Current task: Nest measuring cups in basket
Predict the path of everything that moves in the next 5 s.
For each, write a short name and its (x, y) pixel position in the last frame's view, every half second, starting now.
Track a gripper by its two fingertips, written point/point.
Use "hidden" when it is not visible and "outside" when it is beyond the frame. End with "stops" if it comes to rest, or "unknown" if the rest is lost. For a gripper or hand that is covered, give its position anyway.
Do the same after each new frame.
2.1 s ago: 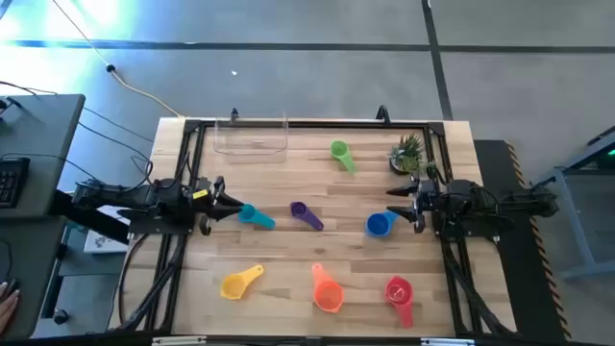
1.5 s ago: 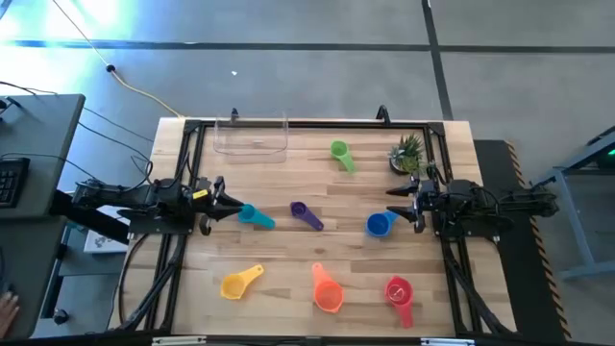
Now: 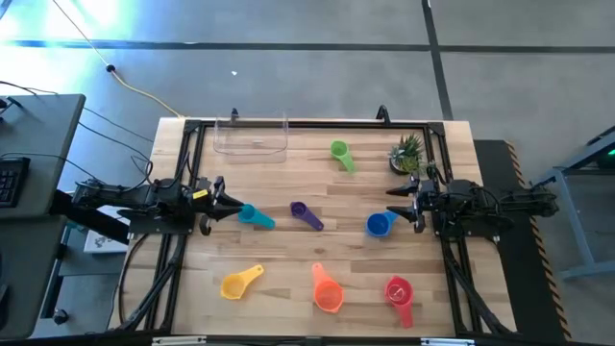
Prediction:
robot's left gripper: (244, 206)/(242, 210) (244, 206)/(242, 210) (244, 206)/(243, 210) (244, 206)/(243, 210) (244, 206)/(242, 209) (244, 197)/(243, 199) (243, 187)/(243, 188) (241, 182)/(240, 184) stops
robot's right gripper: (386, 207)/(385, 193) (386, 207)/(385, 193) (386, 207)/(385, 193) (386, 207)/(385, 193) (385, 203)/(386, 190) (393, 192)/(391, 180) (424, 164)/(418, 154) (410, 158)/(407, 153) (364, 203)/(371, 199) (365, 243)/(377, 240) (375, 274)/(390, 273)

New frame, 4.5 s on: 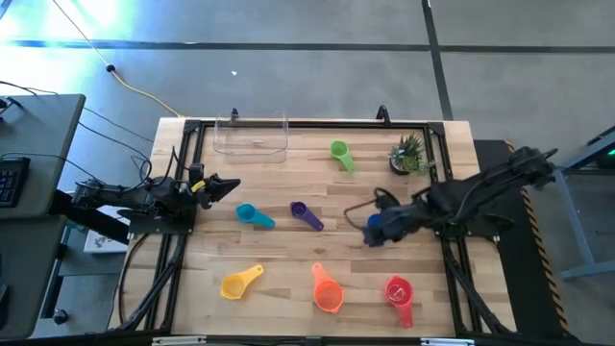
red measuring cup: (400, 298) (400, 298) (400, 298) (400, 298) (400, 298) (400, 295) (394, 289) (365, 271) (336, 254) (321, 254) (320, 269)
robot's left gripper: (240, 182)/(240, 183) (240, 181)/(240, 182) (240, 180)/(240, 181) (240, 180)/(240, 181) (240, 180)/(240, 181) (240, 180)/(240, 181) (240, 181)/(240, 181) (242, 192)/(241, 193) (242, 198)/(241, 199) stops
robot's right gripper: (365, 243)/(377, 240) (375, 274)/(390, 273) (376, 292)/(391, 290) (377, 291)/(392, 289) (378, 288)/(389, 287) (384, 287)/(385, 287) (373, 287)/(373, 287) (346, 268)/(346, 268) (329, 257)/(329, 257) (330, 269)/(330, 269) (336, 276)/(336, 276)

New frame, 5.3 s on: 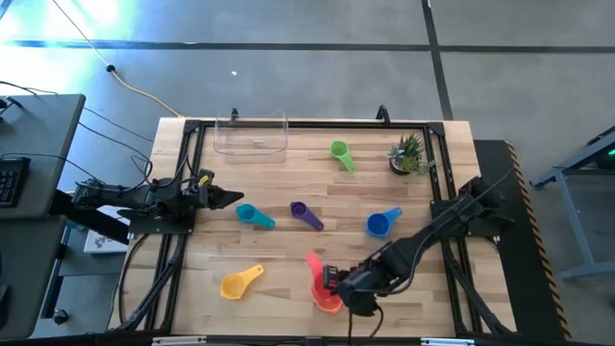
robot's right gripper: (340, 288)/(340, 288) (341, 292)/(341, 292) (343, 295)/(343, 295) (343, 293)/(343, 293) (339, 294)/(338, 293) (338, 290)/(335, 289) (340, 269)/(338, 265) (344, 255)/(346, 252) (360, 249)/(363, 246) (366, 231)/(369, 228) (377, 213)/(380, 211)

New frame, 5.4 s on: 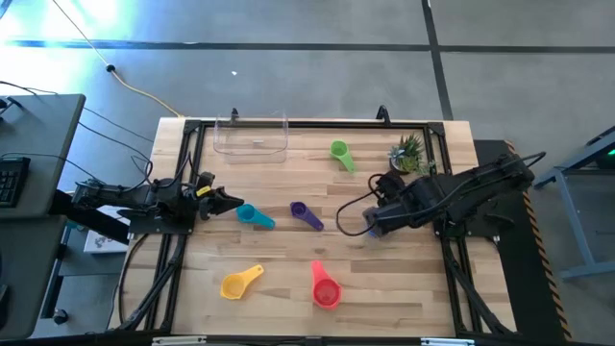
blue measuring cup: (381, 222) (381, 222) (381, 222) (381, 222) (381, 222) (383, 221) (384, 221) (368, 221) (344, 230) (333, 252) (325, 274)
robot's right gripper: (383, 201)/(386, 199) (389, 210)/(392, 208) (380, 222)/(384, 218) (375, 235)/(377, 227) (375, 240)/(376, 232) (379, 236)/(380, 229) (379, 234)/(379, 233) (362, 235)/(362, 235) (347, 246)/(347, 246) (340, 269)/(340, 269) (336, 288)/(336, 288)

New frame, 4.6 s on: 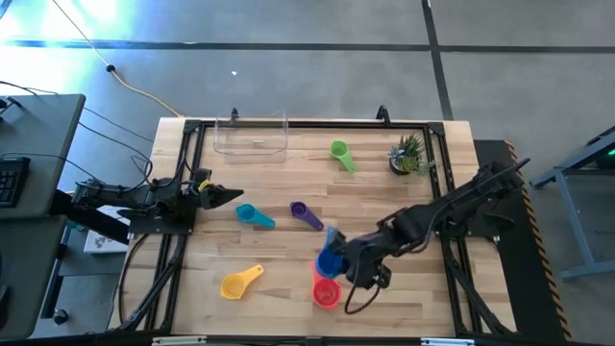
blue measuring cup: (331, 257) (324, 279) (328, 291) (327, 291) (326, 290) (324, 288) (324, 287) stops
robot's right gripper: (340, 273)/(340, 273) (337, 290)/(336, 290) (340, 298)/(340, 298) (337, 296)/(337, 296) (336, 297)/(336, 297) (338, 297)/(336, 296) (340, 295)/(336, 295) (337, 291)/(333, 290) stops

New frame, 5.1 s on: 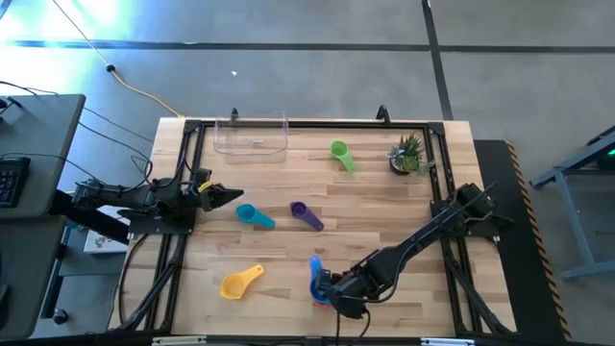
robot's left gripper: (244, 193)/(243, 194) (244, 193)/(243, 194) (244, 193)/(243, 194) (244, 193)/(243, 194) (244, 193)/(243, 194) (244, 193)/(243, 194) (244, 193)/(243, 194) (244, 192)/(243, 194) (244, 194)/(243, 195) (230, 189)/(229, 191) (227, 204)/(227, 207)
robot's right gripper: (336, 292)/(332, 291) (334, 294)/(330, 293) (337, 297)/(333, 296) (338, 297)/(333, 296) (334, 297)/(328, 294) (312, 273)/(309, 267) (293, 241)/(295, 234) (289, 233)/(293, 227) (288, 233)/(293, 227) (291, 230)/(295, 225) (301, 228)/(305, 223)

